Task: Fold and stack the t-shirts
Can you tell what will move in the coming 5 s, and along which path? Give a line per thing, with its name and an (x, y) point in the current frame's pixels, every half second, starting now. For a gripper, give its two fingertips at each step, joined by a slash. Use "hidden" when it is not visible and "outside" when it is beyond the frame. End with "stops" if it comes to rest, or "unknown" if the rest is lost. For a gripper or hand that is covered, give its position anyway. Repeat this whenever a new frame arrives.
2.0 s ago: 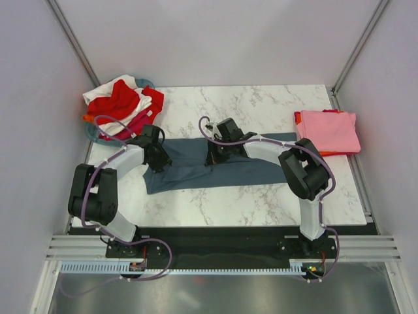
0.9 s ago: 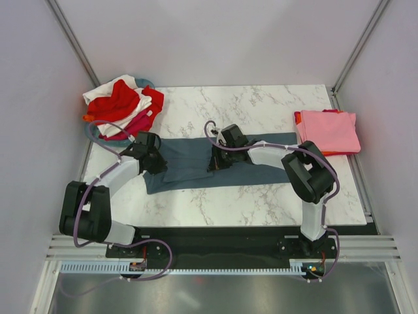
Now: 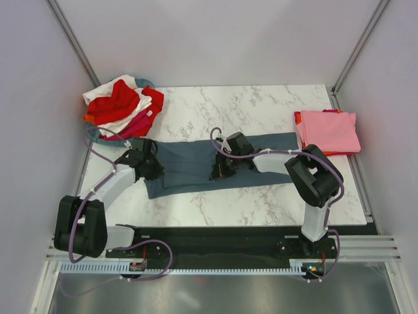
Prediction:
robot's left gripper: (163, 173)/(163, 173) (165, 180)/(165, 180) (165, 182)/(165, 182) (168, 183)/(168, 183) (165, 183)/(168, 181) (165, 171)/(165, 171) (172, 159)/(172, 159) (179, 150)/(179, 150) (197, 125)/(197, 125) (224, 116)/(224, 116) (227, 108)/(227, 108)
robot's right gripper: (211, 179)/(211, 179) (210, 180)/(211, 180) (211, 180)/(211, 180) (212, 187)/(216, 187) (218, 184)/(222, 184) (245, 166)/(245, 166) (276, 164)/(276, 164) (275, 171)/(275, 171) (239, 192)/(239, 192) (193, 203)/(193, 203) (222, 186)/(223, 186)

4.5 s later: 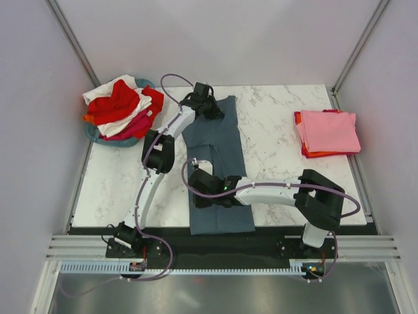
slate blue t-shirt: (218, 166) (218, 166) (218, 165) (218, 165) (218, 165) (219, 161) (220, 155) stops
robot's left gripper: (224, 116)/(224, 116) (227, 108)/(227, 108) (218, 93)/(220, 92) (186, 121)/(196, 117) (183, 131)/(191, 126) (186, 126)/(191, 123) (192, 116)/(198, 112) (184, 139)/(192, 134) (175, 186)/(183, 182) (182, 205)/(190, 202) (186, 212)/(193, 210)
robot's right gripper: (193, 203)/(193, 203) (222, 186)/(223, 186) (238, 162)/(247, 163) (237, 130)/(248, 133) (238, 123)/(245, 126) (237, 118)/(237, 118) (242, 108)/(246, 111) (249, 138)/(254, 141) (250, 183)/(256, 184) (252, 203)/(259, 205) (249, 211)/(255, 213)

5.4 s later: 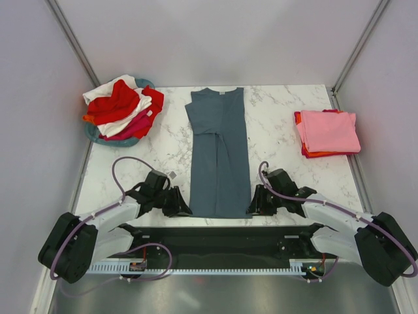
slate blue t-shirt: (219, 154) (219, 152) (219, 146) (219, 135) (219, 132) stops
robot's left gripper: (188, 214)/(191, 213) (190, 214)/(190, 214) (197, 192)/(197, 192) (191, 154)/(191, 154) (193, 141)/(193, 141) (193, 130)/(193, 130) (190, 133)/(198, 126) (190, 156)/(199, 149) (187, 169)/(195, 164) (192, 165)/(194, 164) (193, 165)/(193, 165)
robot's right gripper: (246, 213)/(251, 214) (248, 215)/(248, 215) (243, 188)/(243, 188) (246, 152)/(246, 152) (247, 142)/(247, 142) (245, 132)/(245, 132) (238, 125)/(248, 130) (244, 151)/(252, 155) (246, 164)/(248, 165) stops

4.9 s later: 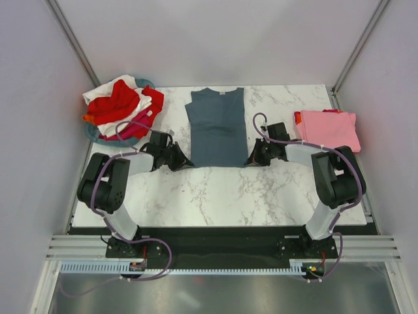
slate blue t-shirt: (218, 128) (217, 135) (217, 139) (218, 136) (218, 132) (218, 130) (218, 130) (217, 129) (222, 129) (262, 124) (320, 121)
robot's left gripper: (193, 165)/(193, 165) (189, 161)/(189, 161) (186, 160)/(186, 160) (188, 129)/(188, 129) (194, 107)/(195, 107) (187, 115)/(198, 105) (189, 119)/(200, 112) (196, 116)/(198, 115) (200, 116)/(200, 116) (249, 107)/(249, 107) (314, 103)/(314, 103)
robot's right gripper: (246, 164)/(246, 164) (249, 159)/(249, 159) (252, 153)/(252, 153) (249, 127)/(249, 127) (246, 110)/(248, 111) (242, 115)/(251, 120) (239, 114)/(248, 118) (238, 115)/(239, 115) (240, 114)/(240, 114) (293, 88)/(293, 88) (362, 95)/(362, 95)

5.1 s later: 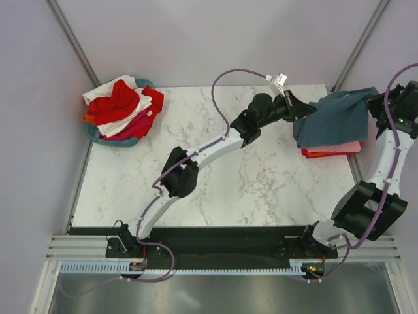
slate blue t-shirt: (335, 120) (332, 122) (332, 122) (335, 124) (340, 124) (345, 120) (345, 126) (342, 127) (337, 129) (332, 130) (332, 130)
robot's left gripper: (315, 109)/(315, 109) (319, 109)/(319, 109) (319, 109)/(319, 109) (322, 113)/(322, 113) (325, 111)/(325, 111) (327, 109)/(327, 109) (318, 119)/(318, 119) (316, 117)/(316, 117) (305, 113)/(310, 111) (253, 102)/(264, 94) (243, 104)/(257, 97)
robot's right gripper: (367, 98)/(367, 98) (365, 105)/(365, 105) (365, 106)/(365, 106) (368, 111)/(368, 111) (375, 105)/(375, 105) (381, 100)/(381, 100) (378, 104)/(378, 104) (373, 107)/(373, 107) (367, 110)/(370, 115) (351, 107)/(362, 119) (310, 111)/(326, 116)

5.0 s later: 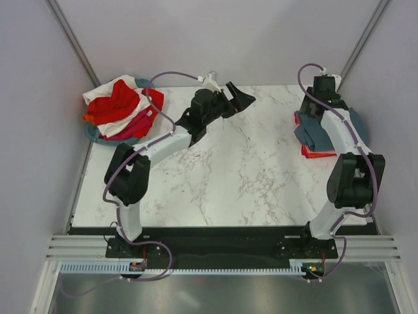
slate blue t-shirt: (332, 130) (332, 130) (332, 130) (332, 130) (332, 130) (332, 130) (332, 130) (328, 130) (316, 131) (312, 131) (312, 131)
stack of folded pink, orange and red t-shirts: (327, 133) (327, 133) (327, 133) (327, 133) (327, 133) (327, 133) (328, 133) (324, 133) (313, 135) (310, 135) (310, 135)
robot's left gripper: (240, 105)/(254, 99) (211, 135)/(225, 128) (198, 148)/(214, 143) (181, 169)/(198, 166) (177, 175)/(194, 174) (174, 175)/(192, 174) (175, 175)/(192, 175) (175, 175)/(192, 174) (175, 175)/(192, 174) (174, 174)/(192, 174) (171, 173)/(188, 173)
robot's right gripper: (308, 112)/(324, 116) (287, 126)/(303, 123) (275, 144)/(289, 139) (254, 161)/(270, 157) (268, 149)/(284, 146) (290, 149)/(297, 146) (302, 146)/(308, 142) (304, 145)/(304, 145) (285, 146)/(286, 145) (238, 156)/(249, 150) (246, 163)/(265, 159)

